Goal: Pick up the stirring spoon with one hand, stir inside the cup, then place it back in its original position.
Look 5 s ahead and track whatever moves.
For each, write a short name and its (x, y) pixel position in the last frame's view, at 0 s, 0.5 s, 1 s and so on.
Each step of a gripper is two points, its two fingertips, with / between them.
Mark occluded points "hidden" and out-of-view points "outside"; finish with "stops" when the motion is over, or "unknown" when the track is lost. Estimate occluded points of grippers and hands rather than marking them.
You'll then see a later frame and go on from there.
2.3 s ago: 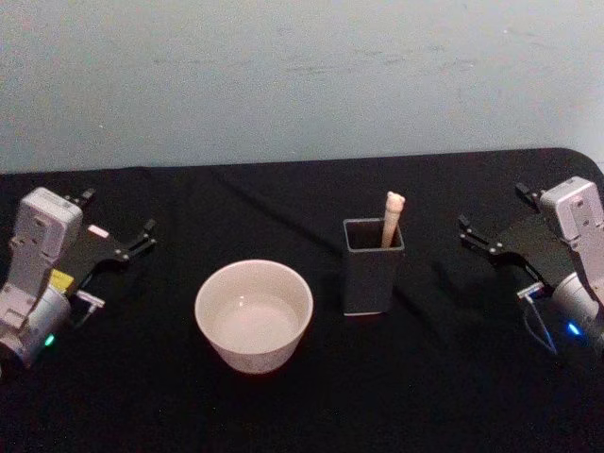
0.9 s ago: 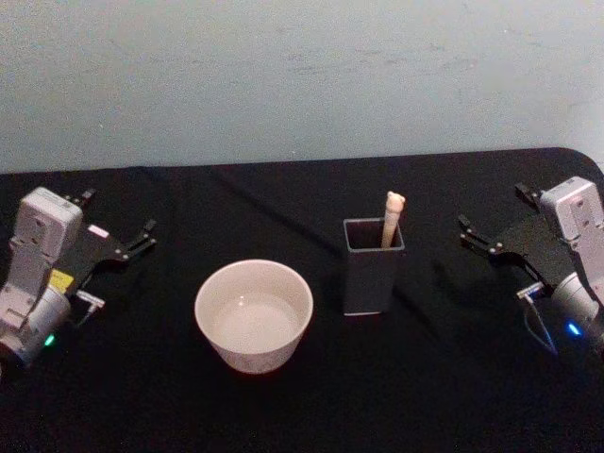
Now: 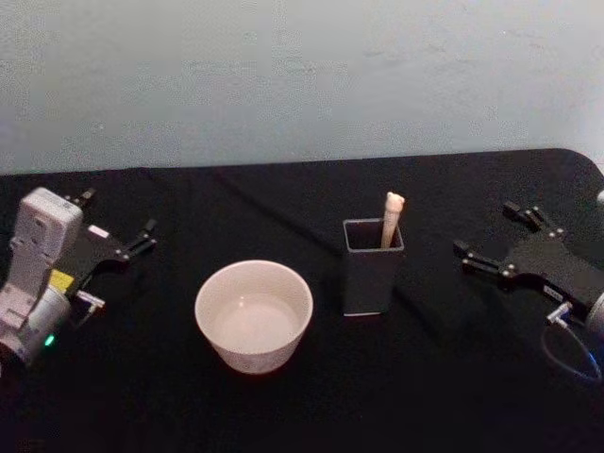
metal spoon with cream handle: (386, 248) (386, 248) (386, 248) (386, 248) (386, 248) (386, 248) (386, 248) (387, 247) (387, 247) (389, 247) (388, 221)
robot's right gripper: (460, 244)/(508, 208) (423, 250)/(468, 211) (388, 237)/(431, 199) (377, 223)/(420, 189) (371, 218)/(414, 187) (371, 219)/(413, 187) (371, 219)/(414, 187) (378, 212)/(405, 192) (389, 206)/(398, 199) (389, 206)/(398, 199) (392, 188)/(401, 181)

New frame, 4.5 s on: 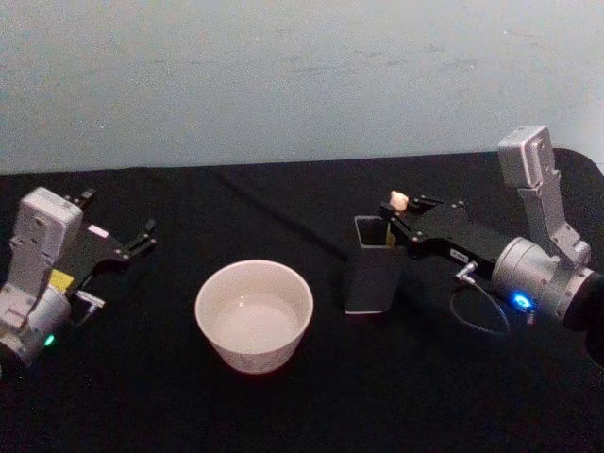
metal spoon with cream handle: (389, 247) (388, 221) (388, 195) (365, 168) (326, 176) (284, 237) (269, 284) (250, 301) (243, 297) (269, 271) (267, 287)
robot's right gripper: (389, 206)/(398, 199) (392, 188)/(401, 181) (396, 153)/(406, 147) (390, 105)/(401, 99) (332, 121)/(342, 114) (284, 189)/(293, 180) (263, 242)/(271, 231) (239, 269)/(247, 258) (224, 256)/(233, 246) (249, 227)/(258, 218) (266, 235)/(275, 225)

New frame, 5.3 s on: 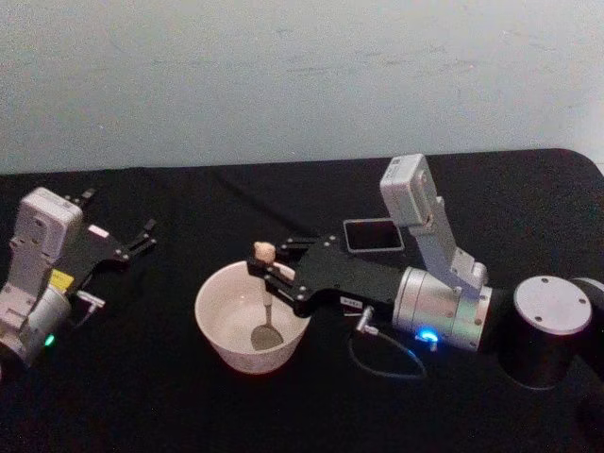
metal spoon with cream handle: (266, 298) (245, 285) (233, 264) (252, 279) (271, 293) (248, 297) (240, 276) (263, 266) (275, 294) (248, 300) (236, 289)
robot's right gripper: (255, 260)/(263, 248) (216, 258)/(224, 246) (218, 222)/(226, 212) (255, 216)/(263, 206) (263, 251)/(271, 239) (234, 268)/(241, 256) (223, 234)/(231, 223) (255, 221)/(263, 211) (263, 254)/(271, 242) (231, 268)/(239, 256) (223, 249)/(231, 238)

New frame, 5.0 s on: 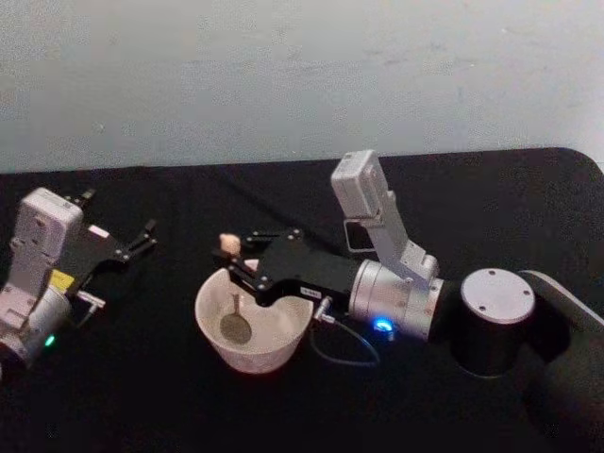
metal spoon with cream handle: (234, 291) (257, 268) (269, 286) (267, 264) (273, 239) (285, 210) (333, 170) (382, 160) (391, 184) (381, 211) (374, 231)
robot's right gripper: (221, 251)/(229, 241) (246, 228)/(254, 219) (257, 245)/(266, 235) (260, 221)/(269, 211) (267, 194)/(276, 185) (288, 159)/(298, 152) (344, 113)/(355, 108) (394, 110)/(405, 105) (398, 135)/(408, 129) (382, 165)/(392, 158) (373, 187)/(383, 181)

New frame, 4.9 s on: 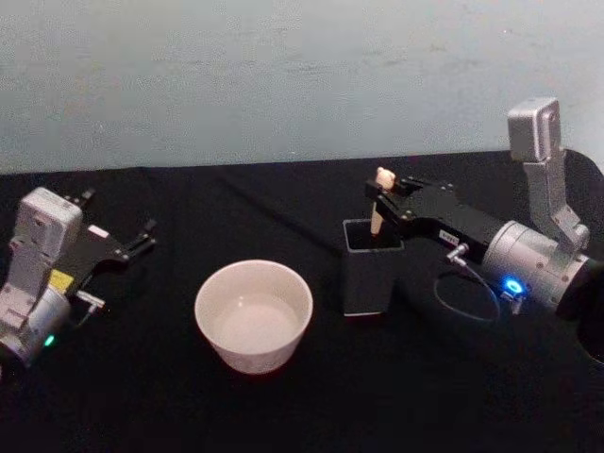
metal spoon with cream handle: (375, 230) (373, 238) (375, 242) (379, 243) (383, 245) (387, 247) stops
robot's right gripper: (374, 185)/(384, 179) (373, 194)/(383, 189) (380, 202)/(390, 197) (389, 204)/(398, 199) (389, 204)/(399, 199) (385, 205)/(401, 197) (374, 210)/(410, 192) (375, 202)/(420, 179) (427, 129)/(481, 117) (439, 203)/(493, 189) (440, 220)/(493, 206)

